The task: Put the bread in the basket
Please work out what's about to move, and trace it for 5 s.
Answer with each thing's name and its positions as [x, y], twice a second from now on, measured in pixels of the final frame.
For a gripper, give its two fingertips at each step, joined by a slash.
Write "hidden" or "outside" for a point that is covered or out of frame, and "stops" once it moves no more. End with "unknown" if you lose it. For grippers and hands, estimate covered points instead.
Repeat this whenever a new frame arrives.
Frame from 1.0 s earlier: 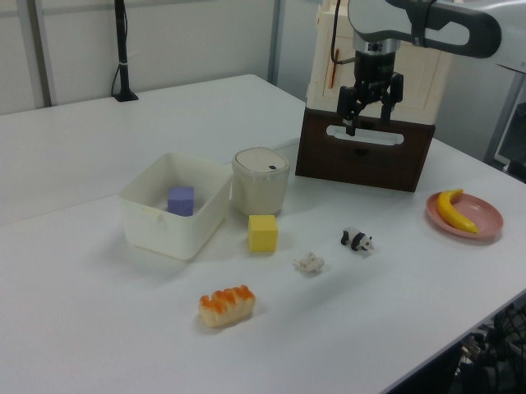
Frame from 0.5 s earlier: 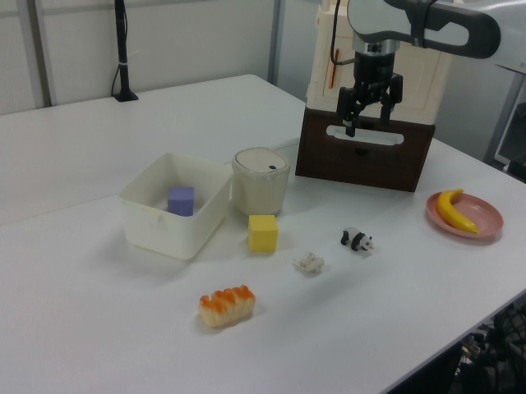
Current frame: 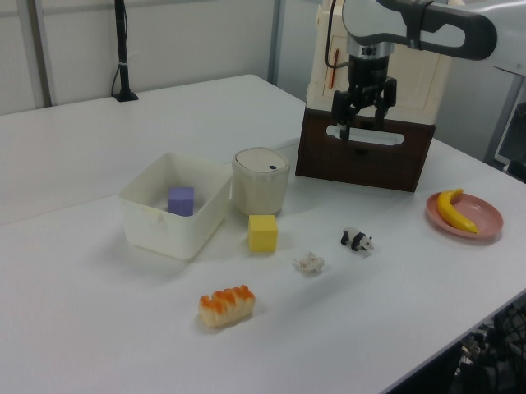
bread roll with orange topping: [227, 306] [227, 306] [227, 306] [227, 306] [227, 306] [226, 306] [225, 299] [218, 270] [200, 211] [187, 176] hidden
gripper: [377, 129]/[346, 139] [341, 144]/[312, 156] [288, 186]/[263, 205] [253, 251]/[238, 280] [241, 274]/[248, 304] [244, 279]/[255, 306] [249, 292]/[252, 299] [248, 263]/[249, 265] [234, 220]/[233, 222] [211, 172]/[209, 173] [218, 162]/[202, 169]

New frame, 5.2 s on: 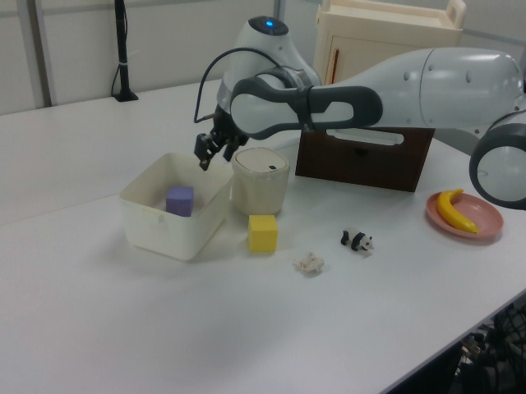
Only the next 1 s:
gripper: [228, 160]/[206, 168] [306, 139]/[274, 148] [377, 130]/[344, 138]

